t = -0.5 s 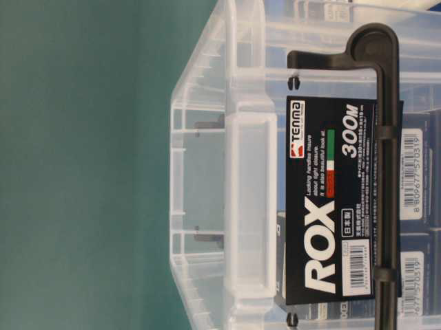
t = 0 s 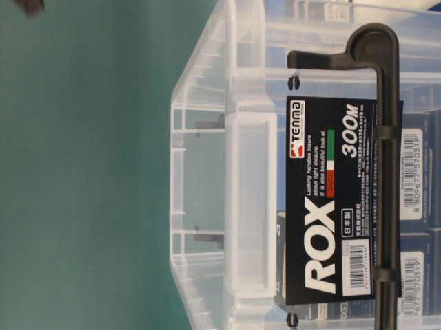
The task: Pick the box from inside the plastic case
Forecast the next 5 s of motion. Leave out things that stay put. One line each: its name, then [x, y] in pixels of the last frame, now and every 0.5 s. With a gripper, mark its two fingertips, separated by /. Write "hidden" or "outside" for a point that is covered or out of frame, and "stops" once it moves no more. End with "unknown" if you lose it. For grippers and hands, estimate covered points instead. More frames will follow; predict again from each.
small black box with white label: [316, 261] [316, 261] [316, 261] [316, 261] [315, 264] [315, 267] [315, 270] [306, 269] [194, 228] [10, 122] hidden
black robot gripper: outside outside outside [221, 256]/[215, 250] [248, 261]/[239, 254] [276, 267]/[263, 257] [302, 272]/[287, 260] [300, 277]/[289, 265] [189, 235]/[181, 230] outside outside

